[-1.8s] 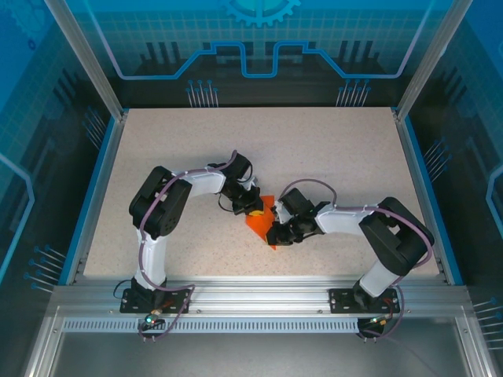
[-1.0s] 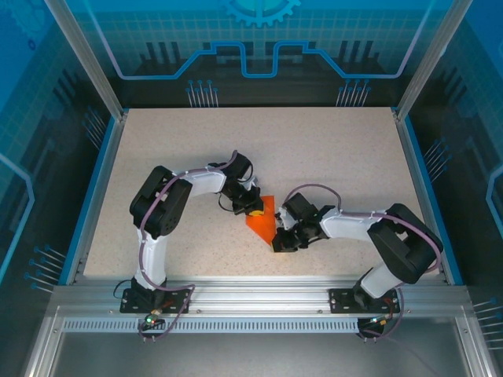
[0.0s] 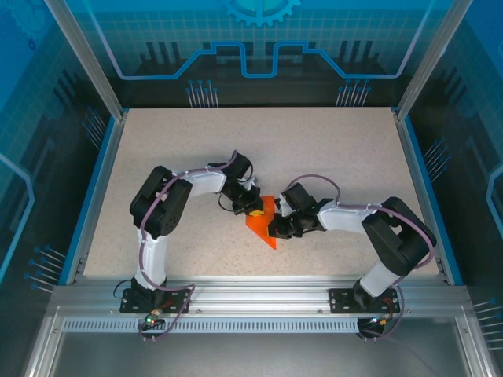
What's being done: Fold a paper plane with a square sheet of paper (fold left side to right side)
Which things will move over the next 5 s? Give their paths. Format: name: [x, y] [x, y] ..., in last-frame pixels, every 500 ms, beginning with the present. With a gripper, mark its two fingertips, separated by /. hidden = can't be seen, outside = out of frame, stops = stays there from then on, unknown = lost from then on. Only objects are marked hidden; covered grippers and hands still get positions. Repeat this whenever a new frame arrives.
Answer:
robot's left gripper: [261, 214]/[261, 214] [261, 214]/[262, 213] [267, 217]/[267, 217] [270, 224]/[270, 224] [269, 224]/[269, 224] [265, 219]/[265, 219] [257, 203]/[257, 203] [253, 196]/[253, 196] [242, 182]/[247, 180] [242, 202]/[249, 198] [253, 212]/[260, 208]
robot's right gripper: [269, 234]/[269, 234] [272, 237]/[272, 237] [272, 237]/[272, 237] [272, 237]/[272, 237] [272, 237]/[272, 237] [272, 237]/[273, 237] [273, 236]/[273, 236] [273, 236]/[273, 236] [270, 234]/[273, 234] [266, 204]/[275, 204] [283, 186]/[298, 188]

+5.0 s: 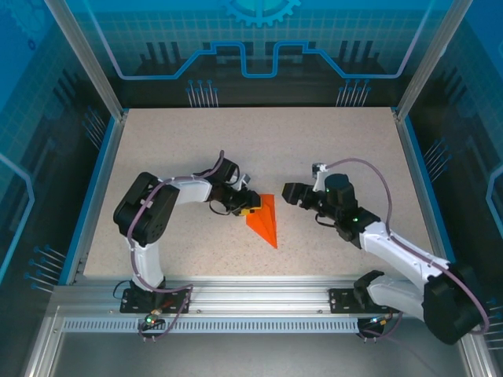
orange folded paper: [262, 216] [263, 216] [265, 212] [263, 192] [262, 172] [263, 173] [265, 172] [260, 175] [261, 191] [268, 204] [269, 205]
robot's left gripper: [253, 212]/[261, 208] [262, 206]/[269, 203] [268, 202]/[269, 201] [261, 164]/[261, 164] [261, 155]/[261, 155] [261, 157]/[262, 157] [247, 162]/[258, 156] [200, 153]/[221, 147] [179, 157]/[204, 150] [184, 163]/[209, 155] [213, 184]/[230, 173]
robot's right gripper: [284, 186]/[298, 188] [304, 200]/[319, 202] [299, 213]/[317, 216] [281, 209]/[296, 214] [265, 196]/[272, 203] [268, 184]/[271, 187] [275, 185]/[275, 185] [268, 184]/[269, 184] [277, 197]/[278, 196] [266, 222]/[273, 211] [273, 216]/[290, 206]

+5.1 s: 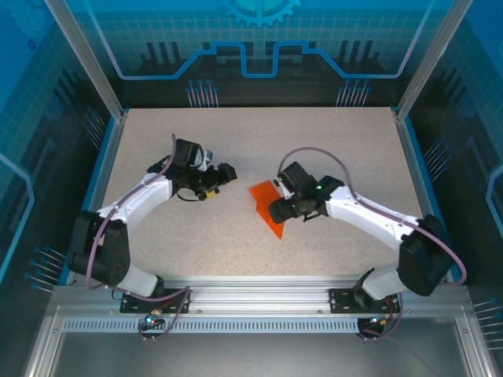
robot's left gripper: [219, 190]/[235, 179] [246, 201]/[261, 192] [258, 198]/[259, 197] [261, 200]/[261, 200] [262, 201]/[262, 201] [262, 201]/[262, 201] [258, 202]/[265, 201] [251, 192]/[264, 197] [262, 223]/[275, 237] [261, 221]/[275, 234] [261, 223]/[271, 231]
robot's right gripper: [275, 214]/[295, 205] [281, 204]/[305, 202] [284, 204]/[306, 203] [281, 197]/[294, 198] [272, 191]/[281, 192] [273, 193]/[277, 194] [278, 194]/[278, 194] [281, 195]/[281, 195] [278, 190]/[278, 190] stops

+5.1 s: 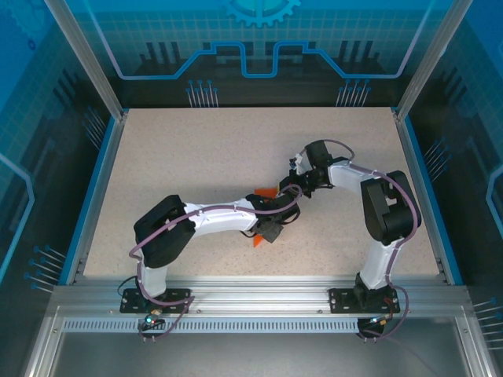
robot's left gripper: [262, 223]/[271, 231] [264, 226]/[268, 229] [267, 224]/[270, 225] [270, 223]/[272, 223] [267, 219]/[268, 219] [267, 218]/[268, 218] [267, 218]/[267, 218] [265, 219]/[266, 219] [264, 220]/[266, 219] [256, 216]/[262, 212] [261, 210]/[266, 206]
robot's right gripper: [278, 193]/[278, 193] [279, 194]/[279, 194] [292, 181]/[305, 186] [296, 205]/[311, 211] [283, 209]/[297, 214] [275, 206]/[286, 211] [270, 203]/[279, 206] stops

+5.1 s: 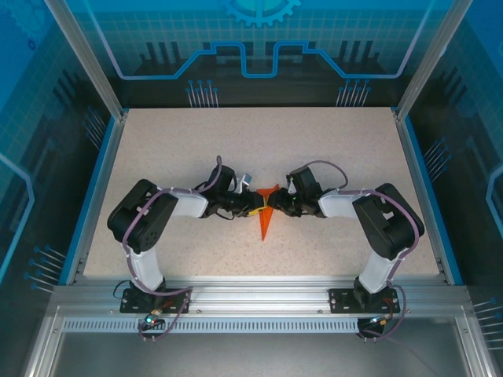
robot's right gripper: [268, 203]/[276, 207] [269, 203]/[276, 207] [268, 203]/[276, 207] [268, 204]/[276, 207] [268, 204]/[276, 207] [268, 204]/[276, 207] [268, 204]/[276, 207] [271, 200]/[276, 203] [264, 191]/[267, 192] [266, 194]/[268, 195] [267, 197]/[270, 198]

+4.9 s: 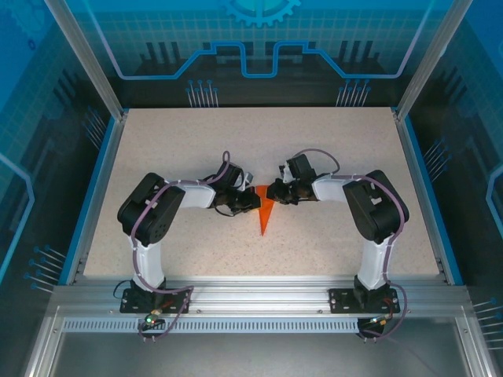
robot's left gripper: [260, 207]/[260, 207] [253, 205]/[260, 202] [261, 204]/[265, 202] [270, 217]/[274, 215] [266, 224]/[270, 222] [265, 226]/[265, 226] stops
robot's right gripper: [267, 196]/[270, 197] [268, 198]/[271, 199] [268, 198]/[271, 199] [268, 198]/[271, 199] [268, 198]/[271, 199] [269, 198]/[270, 198] [271, 197]/[273, 198] [265, 211]/[266, 211] [264, 208]/[265, 209] [266, 202]/[267, 202] [270, 193]/[271, 194]

